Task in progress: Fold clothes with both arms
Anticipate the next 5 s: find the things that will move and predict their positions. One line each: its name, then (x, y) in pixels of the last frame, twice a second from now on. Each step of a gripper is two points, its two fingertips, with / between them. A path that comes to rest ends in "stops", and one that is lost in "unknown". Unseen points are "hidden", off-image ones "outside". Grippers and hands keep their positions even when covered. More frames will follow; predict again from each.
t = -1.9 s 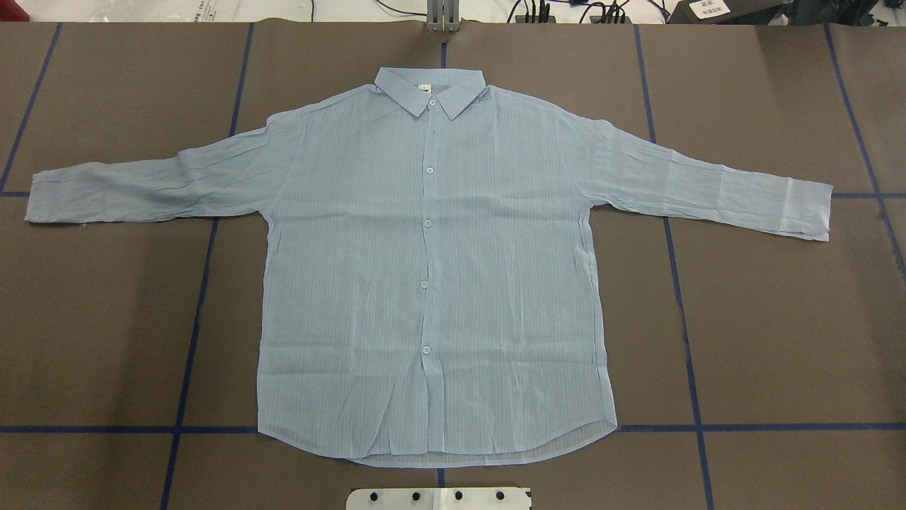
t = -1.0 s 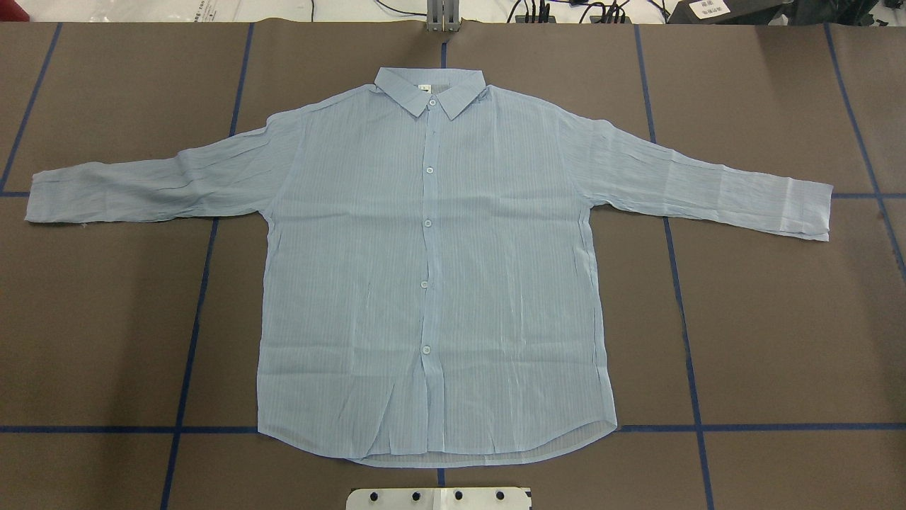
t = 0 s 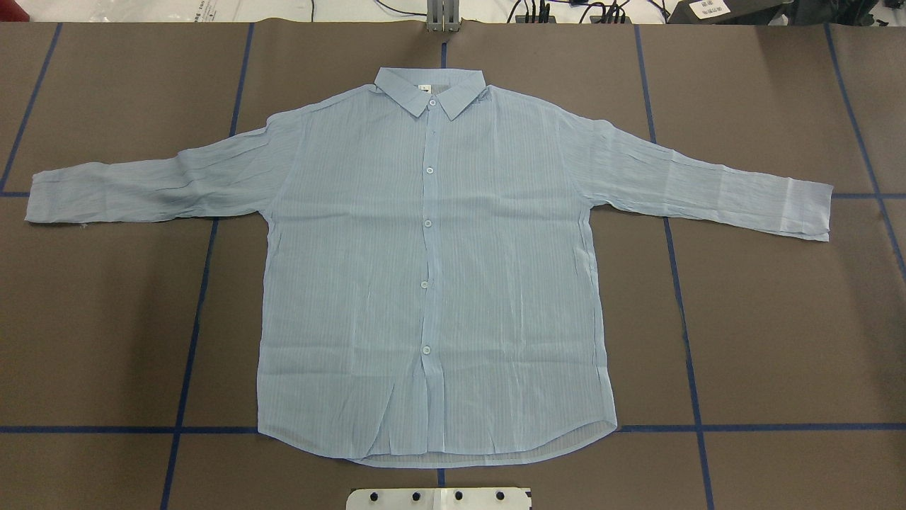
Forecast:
robot's right gripper: outside (881, 167)/outside (830, 187)/(870, 188) (816, 175)/(845, 176) (820, 180)/(847, 181) (816, 183)/(841, 183) (815, 185)/(836, 186) (817, 187)/(831, 187) (820, 180)/(820, 180) (806, 138)/(806, 138) (724, 107)/(724, 107)

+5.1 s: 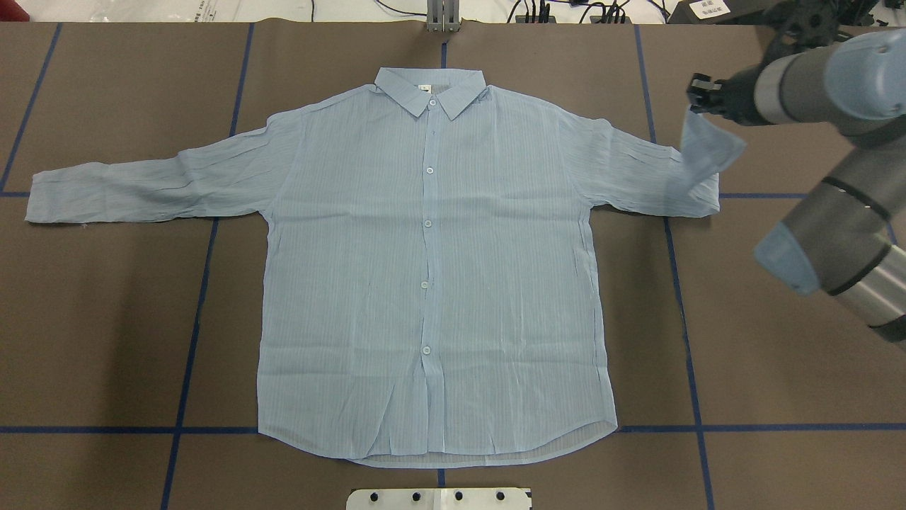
light blue button-up shirt: (426, 258) (416, 261) (409, 264) stops
robot's left gripper: outside outside outside outside outside outside outside outside/(21, 157) (24, 189)/(56, 185) (21, 199)/(53, 197) (18, 210)/(51, 209)
robot's right gripper: (690, 106)/(690, 106) (535, 106)/(535, 106) (439, 100)/(439, 100) (377, 115)/(377, 115) (342, 120)/(357, 124) (339, 69)/(396, 85) (473, 48)/(530, 57) (620, 46)/(676, 47) (681, 56)/(736, 54) (687, 60)/(742, 57) (690, 62)/(744, 60)

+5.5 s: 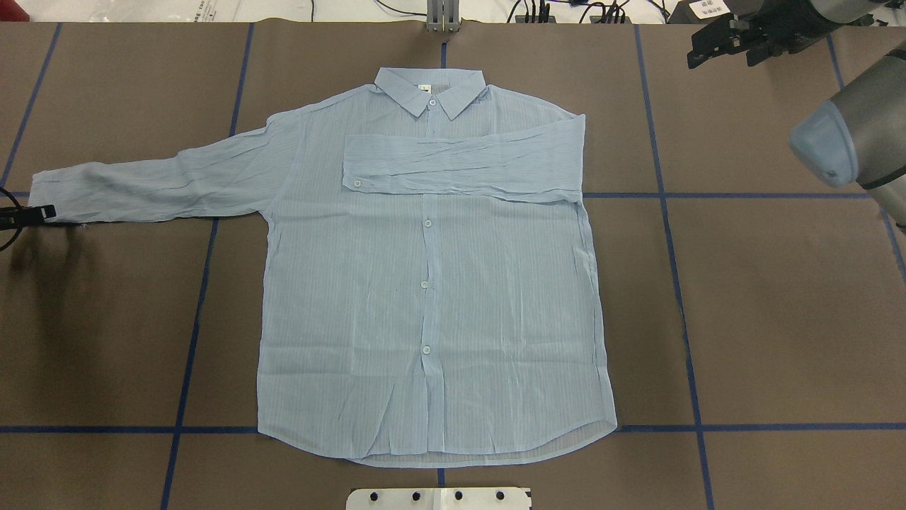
light blue button-up shirt: (403, 268) (404, 268) (405, 268) (409, 268) (416, 269) (423, 271) (430, 275) stops
robot's left gripper: (24, 213)/(53, 212) (31, 213)/(50, 212) (44, 210)/(45, 210) (87, 184)/(87, 184) (168, 117)/(169, 117) (322, 111)/(322, 111) (424, 134)/(425, 134) (467, 156)/(468, 156) (500, 197)/(501, 197) (493, 212)/(517, 217) (425, 228)/(474, 243)
robot's right gripper: (690, 63)/(745, 60) (690, 63)/(745, 61) (690, 63)/(745, 60) (690, 62)/(744, 60) (689, 61)/(744, 59) (689, 61)/(744, 59) (690, 62)/(746, 61) (692, 63)/(747, 62) (691, 63)/(746, 62) (678, 70)/(733, 70) (566, 156)/(622, 162)

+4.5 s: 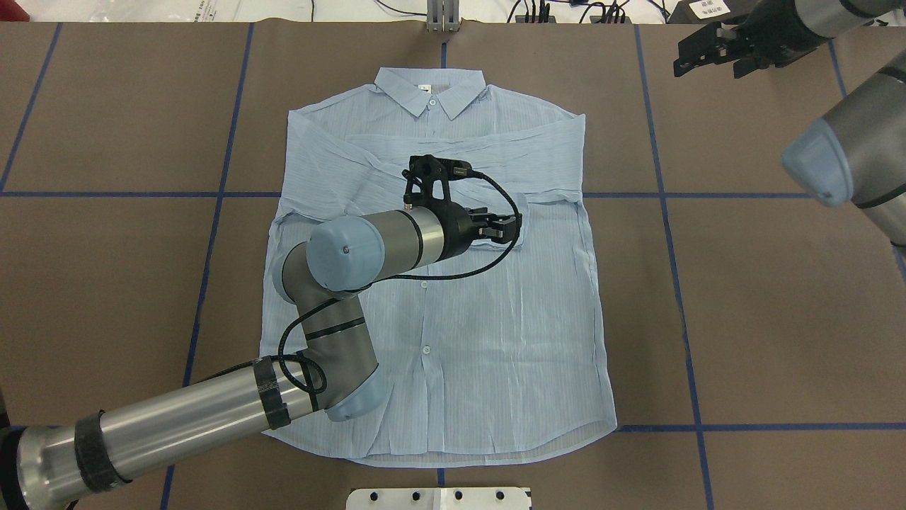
robot's left gripper: (490, 213)/(518, 218) (418, 231)/(467, 246) (328, 289)/(377, 297) (270, 374)/(322, 377) (245, 399)/(300, 399) (249, 407)/(293, 407) (262, 411)/(286, 411) (274, 412)/(276, 412) (277, 412)/(278, 412) (280, 405)/(280, 405) (281, 400)/(282, 400)
robot's right gripper: (671, 74)/(726, 75) (558, 167)/(615, 174) (554, 308)/(612, 314) (571, 343)/(629, 348) (572, 344)/(629, 349) (572, 345)/(629, 350) (572, 345)/(629, 350) (576, 348)/(633, 352) (607, 363)/(661, 367) (606, 387)/(648, 390) (612, 396)/(641, 398)

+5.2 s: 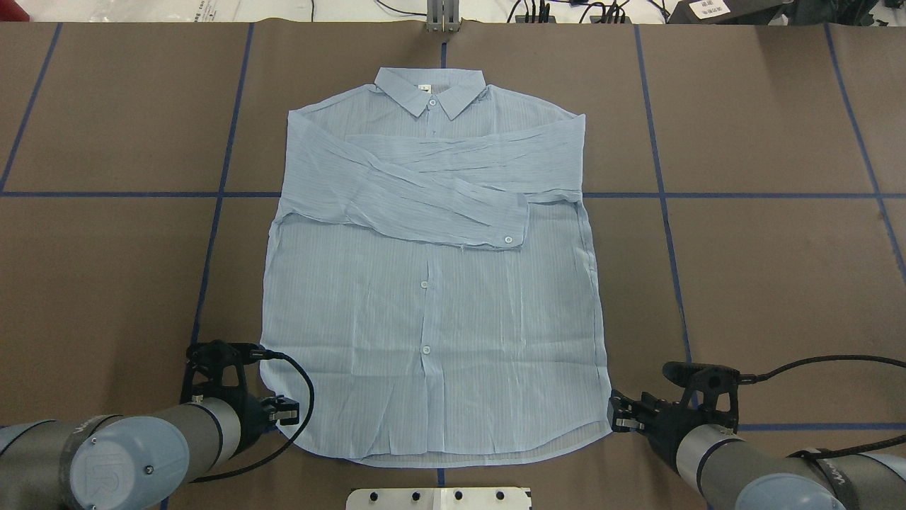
light blue button-up shirt: (435, 279) (435, 279) (435, 279) (435, 279) (440, 299) (445, 320) (450, 340) (447, 301) (444, 258) (443, 235) (445, 233)
robot's left gripper: (282, 399)/(282, 399) (281, 398)/(282, 398) (281, 397)/(281, 397) (280, 397)/(281, 397) (280, 396)/(281, 396) (267, 422)/(267, 422) (238, 449)/(239, 449) (274, 290)/(275, 290) (265, 175)/(266, 175) (272, 154)/(272, 154) (301, 146)/(302, 146)
robot's right gripper: (610, 399)/(638, 401) (601, 402)/(629, 403) (590, 406)/(615, 408) (595, 410)/(606, 411) (604, 412)/(604, 412) (641, 435)/(641, 435) (675, 436)/(675, 436) (639, 329)/(640, 329) (638, 210)/(639, 210) (620, 159)/(620, 159) (610, 156)/(610, 156)

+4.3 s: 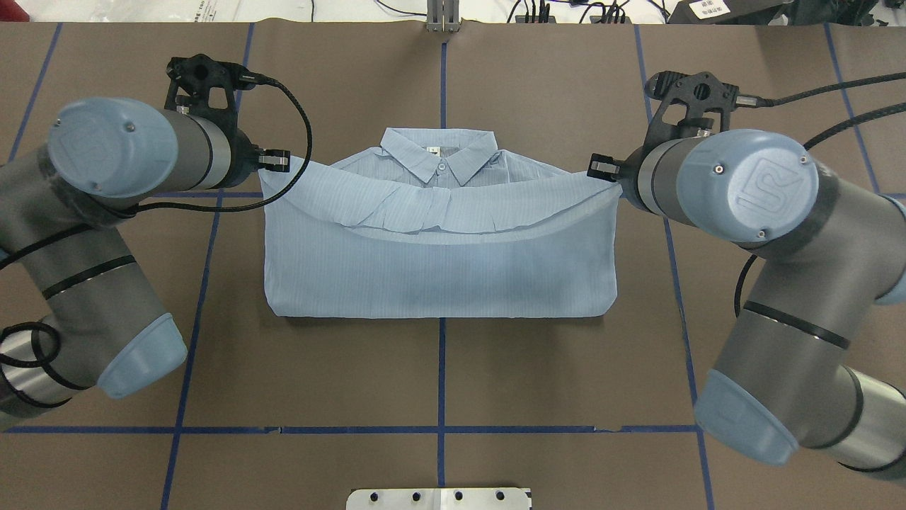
robot's left gripper: (267, 159)/(267, 159) (287, 149)/(288, 149) (314, 142)/(315, 142) (316, 139)/(316, 139) (303, 145)/(305, 146) (300, 150)/(334, 156) (283, 209)/(330, 217) (272, 252)/(316, 256) (279, 276)/(315, 280) (302, 285)/(306, 286) (291, 280)/(291, 280)
robot's right gripper: (622, 175)/(622, 175) (617, 154)/(617, 154) (600, 155)/(600, 155) (600, 154)/(600, 154) (594, 160)/(607, 162) (569, 157)/(616, 164) (563, 157)/(616, 166) stops

